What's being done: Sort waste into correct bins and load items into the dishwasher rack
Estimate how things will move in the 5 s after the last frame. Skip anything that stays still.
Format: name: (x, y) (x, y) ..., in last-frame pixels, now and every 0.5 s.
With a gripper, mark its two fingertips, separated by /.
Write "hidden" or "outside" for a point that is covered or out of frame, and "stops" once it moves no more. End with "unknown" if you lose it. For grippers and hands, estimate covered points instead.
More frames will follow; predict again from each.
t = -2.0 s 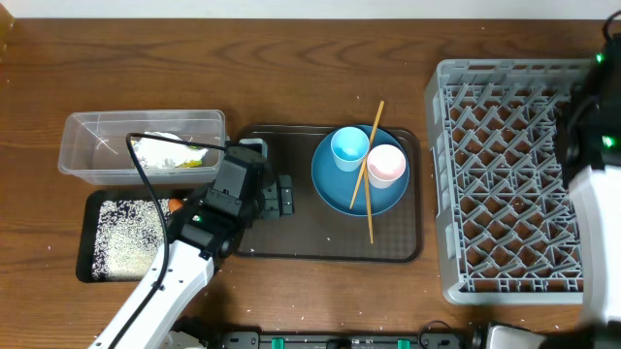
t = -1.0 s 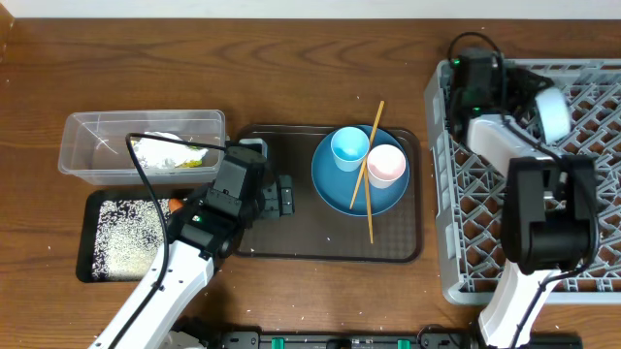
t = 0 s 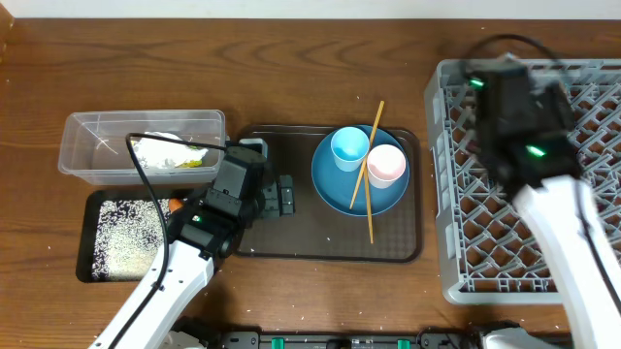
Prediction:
light blue cup: (349, 148) (349, 148) (349, 148) (349, 148) (349, 148) (349, 148) (350, 150) (351, 151) (348, 151) (356, 137) (374, 154)
robot's left gripper: (246, 183)/(291, 184) (267, 183)/(311, 185) (292, 172)/(328, 176) (322, 137)/(354, 138) (322, 153)/(352, 154) (326, 154)/(344, 154) (331, 151)/(344, 151) (334, 153)/(339, 153) (330, 148)/(331, 148) (334, 135)/(335, 136) (348, 144)/(349, 145)
robot's right gripper: (509, 123)/(561, 103) (458, 183)/(514, 172) (452, 196)/(507, 187) stops

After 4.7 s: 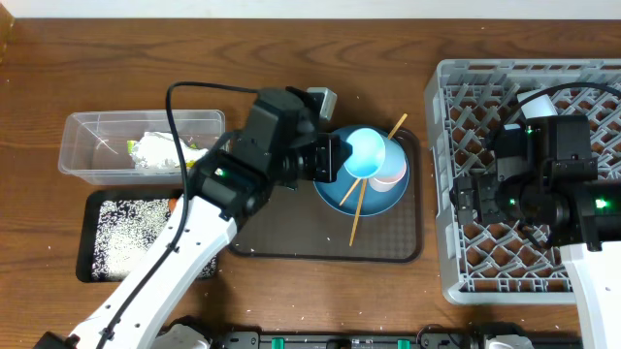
light blue cup: (372, 154) (375, 153) (377, 158) (377, 161) (383, 167) (384, 163) (383, 158) (379, 158) (400, 143) (466, 128) (490, 112)
robot's left gripper: (350, 148)/(352, 149) (349, 139)/(350, 139) (359, 146)/(359, 146) (359, 149)/(359, 149) (363, 153)/(363, 153) (366, 153)/(366, 154) (364, 155)/(365, 155) (361, 169)/(361, 170) (319, 153)/(321, 152) (245, 175)/(277, 166) (235, 176)/(275, 165)
robot's right gripper: (451, 196)/(506, 188) (448, 197)/(502, 190) (415, 213)/(443, 183) (408, 224)/(418, 175) (402, 211)/(407, 163) (386, 191)/(387, 166) (385, 181)/(386, 157) (383, 177)/(387, 157) (398, 161)/(415, 148) (464, 144)/(494, 144) (483, 132)/(513, 136)

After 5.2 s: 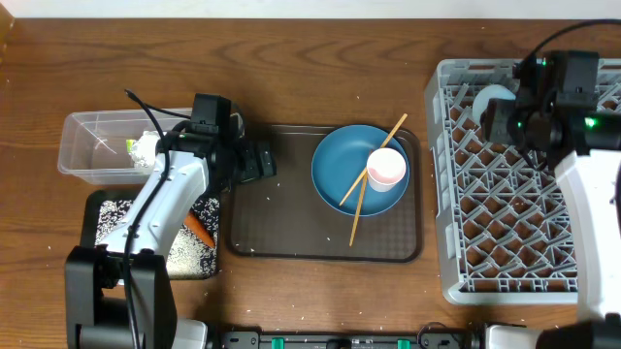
light blue cup: (495, 107) (478, 123) (468, 142) stops
robot's left gripper: (234, 176)/(275, 165) (234, 176)/(274, 165) (234, 176)/(274, 165) (237, 176)/(277, 165) (249, 175)/(285, 168) (296, 174)/(340, 179) (341, 156)/(381, 162) (354, 165)/(387, 168) (357, 171)/(381, 172) (365, 170)/(376, 171) (372, 164)/(374, 164)
robot's right gripper: (484, 118)/(514, 122) (468, 130)/(495, 134) (454, 134)/(501, 140) (461, 125)/(510, 133) (458, 129)/(508, 137) stops

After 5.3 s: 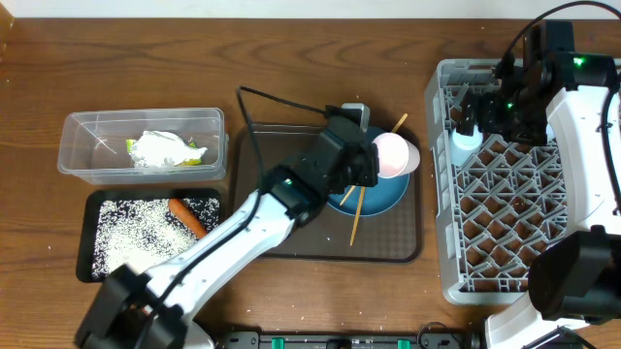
pink cup: (394, 155) (392, 158) (381, 164) (374, 167) (376, 165) (376, 167) (375, 171) (368, 165) (363, 162) (361, 163) (364, 168)
robot's left gripper: (376, 150)/(377, 150) (372, 151)/(373, 151) (359, 153)/(360, 153) (355, 161)/(356, 161) (359, 152)/(359, 152) (360, 155)/(360, 155) (359, 162)/(359, 163) (353, 170)/(353, 170) (347, 171)/(348, 171) (346, 171)/(347, 171) (349, 177)/(350, 177)
robot's right gripper: (458, 129)/(507, 137) (458, 129)/(507, 137) (446, 141)/(487, 151) (427, 170)/(448, 154) (411, 202)/(418, 172) (390, 209)/(385, 167) (387, 199)/(384, 173) (381, 183)/(381, 161) (379, 178)/(381, 159) (379, 177)/(382, 158) (381, 170)/(384, 150)

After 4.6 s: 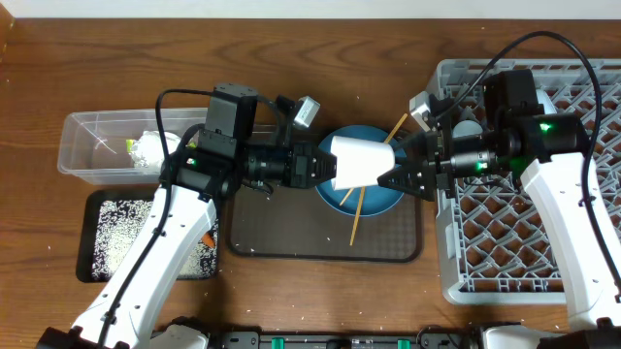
pink cup: (361, 163) (365, 167) (369, 161) (359, 158) (360, 160) (363, 163) (371, 161) (403, 160) (461, 186) (494, 217) (490, 218)
robot's left gripper: (346, 171)/(347, 171) (352, 178)/(353, 179) (361, 171)/(362, 171) (346, 166)/(347, 166) (350, 172)/(350, 172) (356, 175)/(357, 175) (353, 169)/(356, 170) (308, 159)/(324, 158) (271, 154)/(315, 150) stops
robot's right gripper: (379, 177)/(382, 157) (381, 170)/(385, 149) (376, 178)/(379, 145) (375, 178)/(377, 147) (377, 180)/(372, 143) (378, 172)/(373, 150) (376, 170)/(375, 149) (406, 152)/(420, 142) (468, 186)/(497, 188) (492, 207)/(524, 213) (483, 203)/(512, 209)

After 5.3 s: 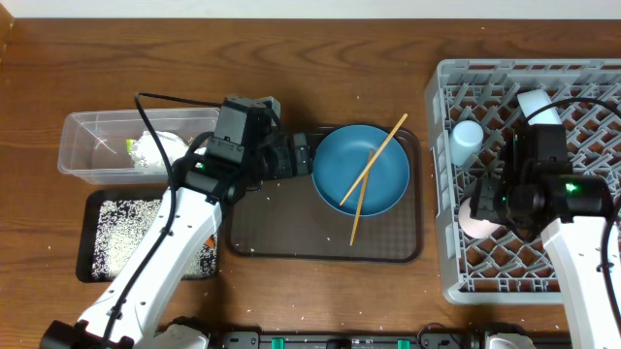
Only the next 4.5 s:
robot's right gripper: (474, 202)/(503, 208) (471, 201)/(499, 206) (469, 210)/(500, 217) (467, 212)/(502, 220) (460, 211)/(509, 222) (478, 208)/(532, 220) (497, 211)/(499, 212) (490, 217)/(490, 217) (483, 189)/(500, 194) (448, 183)/(478, 186)

